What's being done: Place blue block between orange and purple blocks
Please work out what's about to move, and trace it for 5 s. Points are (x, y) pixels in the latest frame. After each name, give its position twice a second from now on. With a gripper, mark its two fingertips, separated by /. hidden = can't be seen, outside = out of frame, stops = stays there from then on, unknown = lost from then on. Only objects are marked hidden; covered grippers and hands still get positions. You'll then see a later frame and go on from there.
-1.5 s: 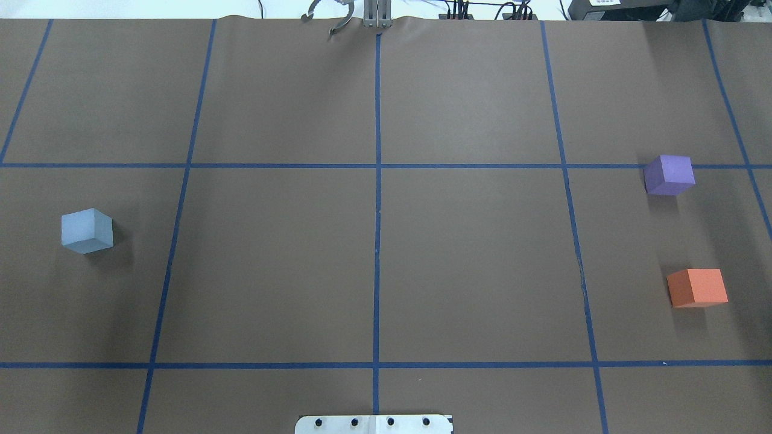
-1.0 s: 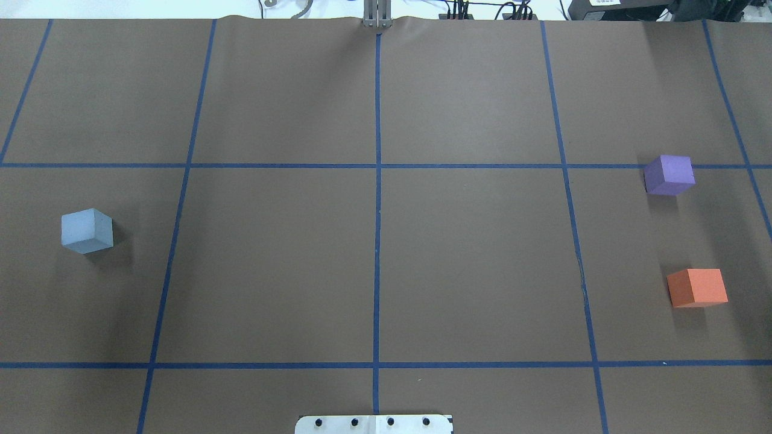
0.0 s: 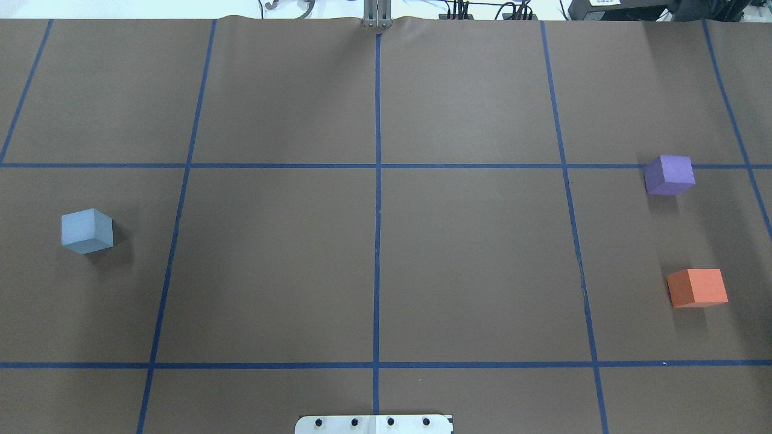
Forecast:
light blue block: (87, 230) (87, 230) (87, 230) (87, 230) (89, 230) (95, 230) (201, 218) (321, 219) (375, 206) (380, 210) (379, 212)
robot's left gripper: outside (14, 190)/(66, 183) (47, 218)/(97, 212) (55, 231)/(104, 226) (69, 235)/(101, 231) (96, 226)/(126, 223) (192, 215)/(221, 212) (311, 219)/(338, 217) (360, 207)/(386, 206) (366, 210)/(391, 209) (361, 213)/(394, 213)

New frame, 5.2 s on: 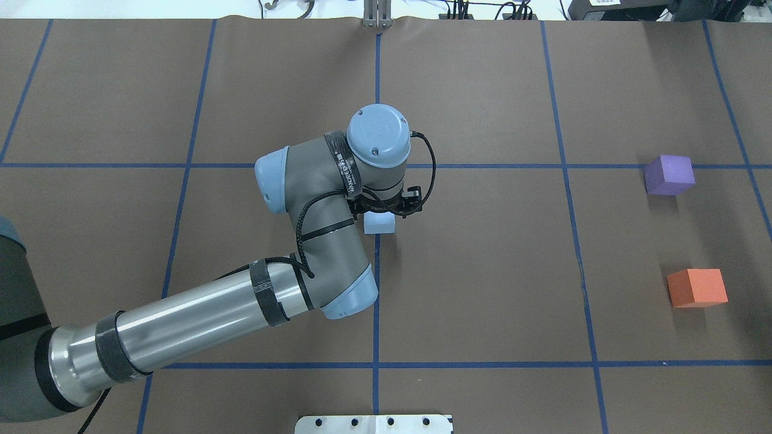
light blue block: (379, 213) (379, 213) (379, 213) (379, 213) (379, 213) (379, 213) (379, 213) (379, 213) (377, 211) (414, 187) (547, 167)
robot's left gripper: (357, 215)/(401, 214) (357, 202)/(403, 200) (266, 169)/(317, 171) (116, 152)/(171, 163) outside/(23, 147) outside stops
robot's right gripper: outside outside (753, 55)/outside (537, 98)/(601, 100) (426, 161)/(480, 161) (373, 185)/(421, 184) (361, 198)/(406, 196) (362, 210)/(404, 207) (368, 211)/(394, 210) (386, 182)/(416, 183) (529, 158)/(562, 160)

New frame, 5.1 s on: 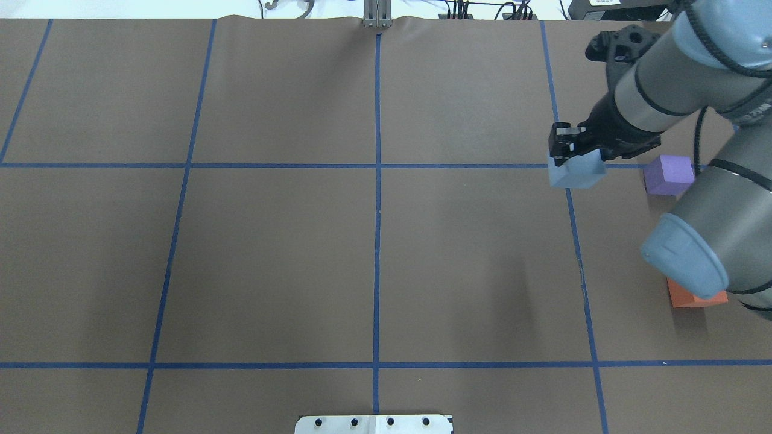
light blue block: (577, 165) (650, 177) (681, 201) (690, 213) (684, 222) (682, 225) stops
robot's right gripper: (554, 160)/(586, 160) (650, 180)/(678, 180) (672, 200)/(699, 202) (679, 211)/(705, 212) (669, 222)/(695, 222) (669, 226)/(695, 225) (668, 224)/(707, 223) (668, 213)/(714, 212) (742, 175)/outside outside outside

